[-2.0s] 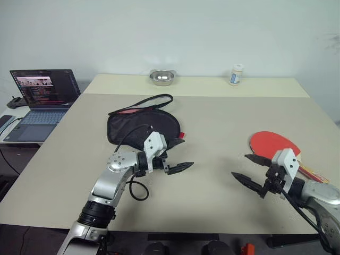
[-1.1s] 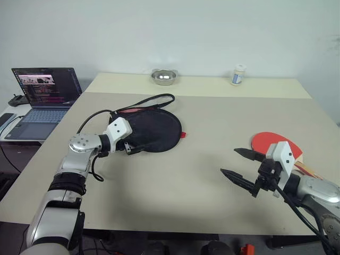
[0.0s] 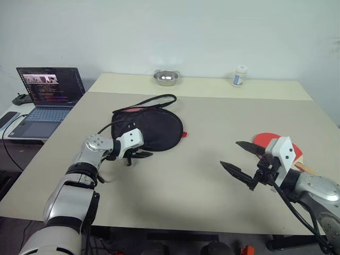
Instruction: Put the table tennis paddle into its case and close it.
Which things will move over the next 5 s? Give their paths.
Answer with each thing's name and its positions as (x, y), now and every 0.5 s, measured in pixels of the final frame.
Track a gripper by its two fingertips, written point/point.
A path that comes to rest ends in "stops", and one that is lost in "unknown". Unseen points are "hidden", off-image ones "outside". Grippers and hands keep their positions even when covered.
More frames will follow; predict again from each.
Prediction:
black and red paddle case: (147, 126) (155, 122) (162, 126) (159, 129) (162, 129) (159, 129) (158, 129) (163, 130) (188, 136) (197, 137) (200, 138)
blue and white plush keychain: hidden (155, 108) (156, 116) (151, 116) (155, 116) (152, 116) (151, 115) (152, 116) (168, 118) (171, 120) (173, 120)
left gripper: (148, 142)/(153, 154) (167, 144)/(168, 147) (195, 147)/(197, 150) (189, 135)/(194, 148) (162, 129)/(164, 150) (161, 137)/(161, 158) (160, 136)/(161, 158) (165, 136)/(167, 159) (176, 140)/(178, 164) (178, 142)/(178, 166) (179, 145)/(179, 168)
right gripper: (235, 142)/(220, 161) (241, 138)/(224, 156) (247, 137)/(230, 155) (243, 140)/(225, 152) (215, 149)/(199, 159) (194, 150)/(182, 161) (180, 145)/(176, 147) (192, 145)/(190, 148) (224, 144)/(222, 146) (235, 138)/(234, 140) (239, 129)/(237, 132)

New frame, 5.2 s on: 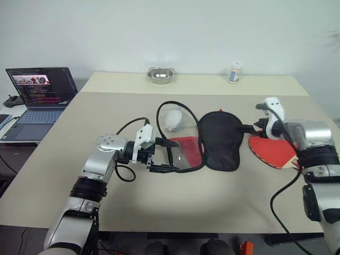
red table tennis paddle: (279, 154) (282, 155) (281, 155) (282, 156) (284, 155) (284, 142) (260, 112) (226, 120) (227, 131) (225, 133) (223, 135)
left gripper: (179, 146)/(180, 169) (196, 140)/(194, 167) (204, 138)/(200, 165) (201, 138)/(199, 164) (199, 137)/(197, 164) (197, 135)/(196, 162) (187, 127)/(189, 152) (184, 123)/(187, 148) (184, 123)/(188, 147) (185, 123)/(188, 148) (180, 123)/(183, 146)
right gripper: (240, 125)/(238, 129) (302, 149)/(283, 156) (314, 159)/(295, 166) (308, 160)/(291, 168) (306, 165)/(293, 173) (297, 158)/(292, 160) (266, 133)/(261, 135) (226, 138)/(223, 141) (226, 146)/(223, 148) (227, 146)/(221, 148) (231, 142)/(217, 143)

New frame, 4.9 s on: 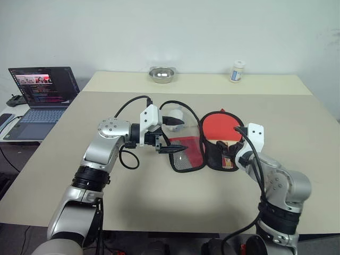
black and red paddle case: (201, 138) (201, 138) (209, 138) (225, 139) (224, 139) (224, 139) (218, 141) (207, 144) (199, 160) (201, 182) (205, 185)
red table tennis paddle: (223, 135) (223, 135) (227, 135) (225, 135) (225, 135) (224, 135) (219, 137) (207, 141) (199, 156) (200, 176) (204, 179)
blue and white plush keychain: (174, 120) (174, 119) (179, 118) (178, 118) (178, 118) (178, 118) (175, 119) (171, 120) (170, 126) (167, 137) (171, 139)
left gripper: (185, 123)/(188, 147) (164, 126)/(168, 141) (176, 136)/(177, 138) (226, 125)/(226, 128) (196, 120)/(196, 123) (187, 119)/(187, 122) (185, 127)/(185, 130) (176, 148)/(176, 150) (172, 163)/(172, 166) (172, 168)/(172, 171) (173, 167)/(173, 170)
right gripper: (229, 146)/(217, 142) (242, 134)/(224, 149) (266, 140)/(250, 158) (282, 141)/(264, 156) (269, 141)/(251, 147) (252, 144)/(235, 147) (239, 147)/(225, 150) (221, 150)/(214, 153) (210, 167)/(207, 170) (214, 190)/(210, 193) (223, 194)/(217, 198)

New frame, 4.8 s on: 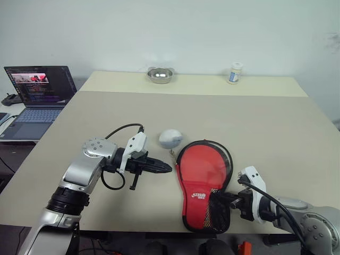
blue and white plush keychain: (171, 139) (171, 139) (170, 139) (171, 139) (172, 139) (174, 137) (188, 128) (230, 125) (250, 140) (246, 149) (247, 146)
left gripper: (172, 168)/(172, 171) (173, 167)/(173, 169) (173, 156)/(175, 164) (168, 125)/(174, 143) (171, 127)/(178, 145) (174, 130)/(179, 144) (189, 123)/(192, 131) (235, 122)/(234, 129) (252, 137)/(250, 146) (253, 148)/(252, 156) (237, 148)/(236, 162)
right gripper: (220, 193)/(216, 197) (228, 194)/(219, 201) (222, 158)/(208, 174) (206, 159)/(191, 172) (201, 161)/(186, 174) (204, 161)/(189, 174) (206, 162)/(191, 177) (205, 164)/(191, 179) (205, 165)/(190, 181) (203, 165)/(189, 181) (227, 154)/(211, 169)

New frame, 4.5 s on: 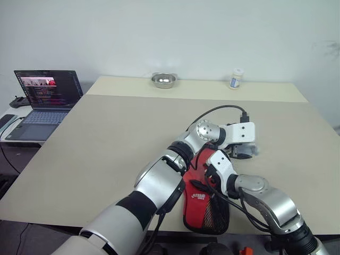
black and red paddle case: (205, 187) (206, 187) (207, 187) (207, 187) (208, 187) (209, 187) (211, 188) (213, 189) (215, 191) stops
red table tennis paddle: (205, 181) (205, 181) (206, 181) (207, 181) (207, 181) (209, 181) (211, 182) (212, 183) (214, 185) stops
blue and white plush keychain: (246, 149) (247, 146) (248, 143) (248, 140) (248, 140) (251, 147) (258, 165) (266, 183) (262, 235) (257, 247) (227, 249)
left gripper: (253, 148)/(252, 156) (237, 148)/(236, 162) (222, 149)/(221, 169) (210, 152)/(209, 176) (210, 157)/(209, 180) (211, 158)/(211, 181) (212, 159)/(213, 181) (214, 159)/(215, 181) (217, 160)/(219, 181) stops
right gripper: (203, 165)/(189, 181) (227, 154)/(211, 169) (250, 143)/(233, 157) (271, 134)/(253, 147) (263, 134)/(248, 146) (258, 142)/(247, 154) (265, 162)/(257, 172) (273, 182)/(268, 191) (269, 234)/(265, 244) (267, 246)/(263, 254) (272, 215)/(268, 245)

